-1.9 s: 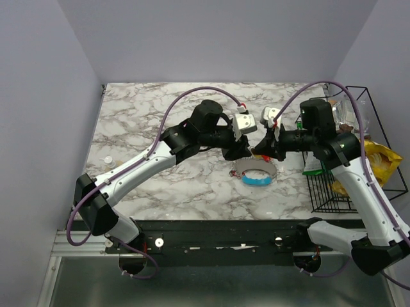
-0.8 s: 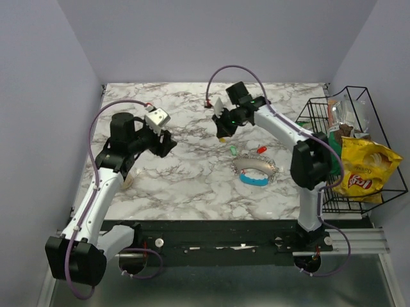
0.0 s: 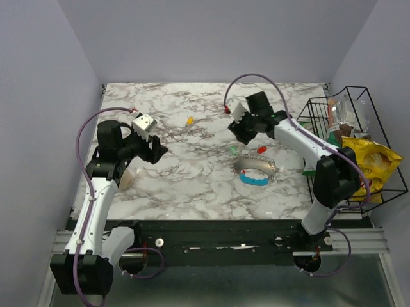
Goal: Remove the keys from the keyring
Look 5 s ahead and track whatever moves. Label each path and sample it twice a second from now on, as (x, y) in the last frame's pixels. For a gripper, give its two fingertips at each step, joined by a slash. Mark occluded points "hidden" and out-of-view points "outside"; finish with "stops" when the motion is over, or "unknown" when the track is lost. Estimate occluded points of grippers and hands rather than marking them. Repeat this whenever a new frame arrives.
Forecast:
metal keyring plate with blue handle: (254, 169) (254, 169) (254, 169) (255, 167) (254, 162) (253, 159) (253, 159) (253, 159) (253, 159) (253, 159) (252, 154)
key with red tag: (261, 150) (261, 150) (262, 150) (260, 148) (253, 148) (249, 153) (249, 153) (249, 153) (249, 153) (250, 152) (254, 147)
robot's left gripper: (157, 139)/(168, 148) (169, 141)/(180, 153) (172, 141)/(182, 153) (173, 141)/(183, 153) (193, 140)/(200, 154) (204, 131)/(212, 144) (200, 133)/(208, 146) (199, 135)/(208, 149) stops
robot's right gripper: (239, 139)/(246, 130) (260, 146)/(265, 142) (256, 151)/(260, 149) (258, 152)/(258, 152) (254, 135)/(254, 135) (251, 141)/(255, 138) (244, 143)/(250, 140) (246, 145)/(248, 144) (245, 146)/(248, 144) (247, 149)/(249, 147) (250, 141)/(250, 141)

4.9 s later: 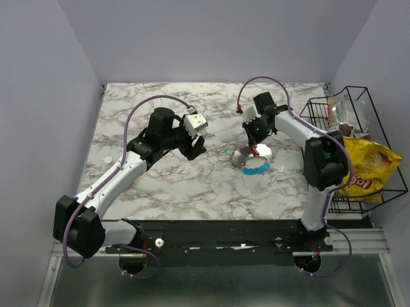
metal keyring plate with blue handle: (253, 159) (249, 133) (247, 134) (244, 142) (247, 148) (249, 148) (248, 148) (245, 148) (241, 153) (231, 175) (221, 192)
key with red tag: (254, 150) (252, 136) (251, 136) (250, 136) (250, 144) (255, 145) (255, 144) (255, 143) (255, 141) hidden (214, 200)
key with red tag: (243, 164) hidden (250, 164) (235, 173) (228, 171) (233, 170) (231, 165) (226, 160) (217, 161) hidden hidden
key with green tag: (229, 152) (231, 148) (243, 156) (234, 159) hidden hidden hidden hidden hidden hidden (213, 173)
robot's left gripper: (199, 136)/(207, 150) (211, 128)/(218, 142) (229, 128)/(239, 147) (232, 122)/(242, 140) (230, 121)/(240, 141) (232, 122)/(239, 144) (234, 129)/(243, 150) (241, 142)/(242, 143) (229, 152)/(229, 154) (214, 179)/(214, 181) (208, 192)/(206, 193)
robot's right gripper: (250, 145)/(250, 145) (249, 133)/(249, 133) (248, 133)/(248, 133) (248, 131)/(248, 131) (248, 137)/(248, 137) (250, 142)/(250, 142) (249, 136)/(249, 136) (252, 133)/(252, 133) (256, 150)/(259, 138) (250, 158)/(250, 146) (238, 189)/(230, 176)

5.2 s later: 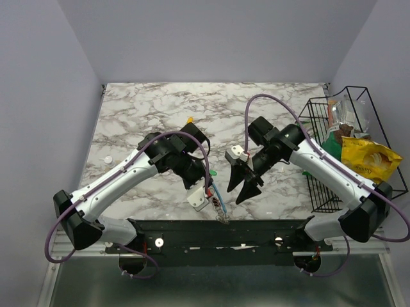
metal keyring plate with blue handle: (217, 200) (217, 178) (220, 174) (229, 173) (232, 173) (231, 173) (231, 173) (230, 173) (228, 173) (228, 172) (230, 167)
key with red tag: (214, 200) (221, 185) (225, 185) (233, 189) (235, 190) (236, 189) (235, 187) (233, 186) (235, 187) (238, 186) (241, 179)
key with green tag: (213, 173) (210, 151) (212, 146) (222, 146) (224, 147) (223, 147) (222, 147) (220, 148) (219, 148) (219, 147) (219, 143)
robot's left gripper: (212, 183)/(211, 185) (211, 157)/(210, 159) (213, 158)/(212, 159) (226, 160)/(224, 161) (227, 158)/(226, 159) (226, 158)/(224, 159) (225, 158)/(223, 159) (223, 158)/(222, 159) (222, 159)/(221, 160) (221, 159)/(220, 160) (223, 154)/(222, 155)
robot's right gripper: (236, 202)/(228, 191) (232, 180)/(228, 167) (235, 177)/(230, 162) (235, 187)/(228, 172) (240, 193)/(235, 179) (233, 186)/(230, 177) (236, 193)/(232, 181) (232, 189)/(230, 180) (228, 187)/(227, 183) (228, 183)/(228, 183) (232, 171)/(232, 171)

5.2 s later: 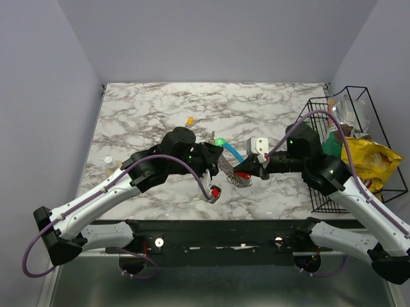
metal keyring plate with blue handle: (231, 164) (232, 164) (225, 186) (225, 190) (214, 191) (221, 191) (225, 193) (222, 200) (220, 205) (218, 197) (217, 200)
key with red tag: (242, 175) (246, 171) (229, 182) (228, 190) (217, 198) (225, 204) (229, 204) (225, 208) (222, 210) (220, 203) (218, 203)
key with green tag: (219, 141) (218, 142) hidden hidden (205, 170) (218, 169) (221, 171) (217, 176) (213, 181) (213, 176) hidden
robot's left gripper: (223, 152)/(222, 154) (223, 154)/(222, 155) (215, 173)/(214, 174) (215, 176)/(214, 178) (208, 179)/(206, 180) (220, 180)/(218, 181) (223, 189)/(222, 190) (219, 194)/(218, 195) (216, 190)/(215, 191) (215, 186)/(213, 187) (211, 190)/(209, 191)
robot's right gripper: (234, 168)/(234, 168) (239, 162)/(239, 162) (241, 152)/(241, 152) (234, 166)/(234, 153) (239, 194)/(232, 176) (238, 204)/(227, 188) (232, 207)/(223, 195) (230, 202)/(220, 192) (230, 204)/(219, 193) (229, 209)/(218, 199) (223, 213)/(214, 205)

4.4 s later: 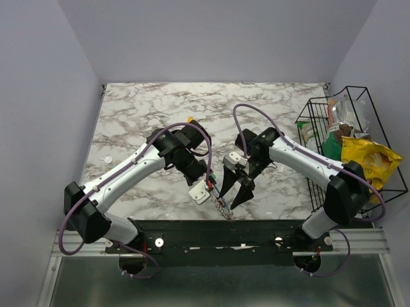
metal keyring plate with blue handle: (218, 196) (217, 200) (215, 203) (215, 204) (217, 196) (220, 176) (222, 155) (224, 139) (246, 132) (250, 128) (246, 132)
key with red tag: (220, 203) (218, 203) (217, 204) (218, 203) (227, 191) hidden hidden hidden hidden hidden hidden
key with red tag: hidden hidden hidden hidden hidden hidden hidden (200, 150) (217, 157) hidden (217, 147)
robot's left gripper: (216, 186)/(214, 187) (211, 190)/(209, 191) (212, 190)/(210, 191) (211, 191)/(209, 192) (212, 184)/(210, 186) (214, 173)/(213, 175) (216, 151)/(216, 153) (214, 137)/(214, 139) (209, 133)/(210, 149) (219, 110)/(221, 129) (231, 97)/(233, 114)
robot's right gripper: (230, 208)/(219, 198) (224, 212)/(215, 204) (220, 212)/(214, 207) (218, 208)/(218, 208) (229, 195)/(229, 195) (237, 170)/(237, 170) (244, 140)/(244, 140) (244, 125)/(244, 125) (248, 107)/(248, 107) (249, 107)/(249, 107) (248, 111)/(248, 111)

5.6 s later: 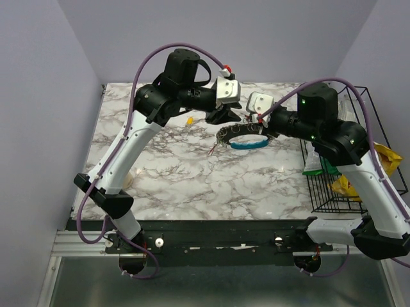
metal keyring plate with blue handle: (245, 136) (245, 135) (244, 133) (242, 132) (250, 124) (254, 120) (253, 125) (245, 127) (249, 124) (253, 122) (257, 119)
key with red tag: (212, 150) (215, 144) (216, 145) (217, 146) (244, 148) (256, 150) (239, 150) (229, 137) (232, 147) (242, 153) (254, 155)
key with green tag: hidden hidden hidden hidden hidden hidden (236, 152) hidden (232, 138) (237, 140) (248, 144)
robot's left gripper: (242, 109)/(242, 119) (247, 114)/(246, 123) (249, 120)/(249, 121) (249, 118)/(249, 118) (251, 110)/(251, 110) (253, 110)/(253, 110) (253, 109)/(253, 109) (252, 109)/(252, 109) (253, 106)/(253, 106) (254, 101)/(254, 101) (254, 105)/(255, 105)
robot's right gripper: (248, 117)/(248, 117) (248, 116)/(248, 116) (250, 116)/(250, 116) (257, 112)/(257, 112) (264, 112)/(264, 112) (258, 119)/(258, 119) (260, 122)/(260, 122) (263, 121)/(263, 121) (269, 114)/(269, 114) (271, 105)/(271, 105) (271, 102)/(271, 102)

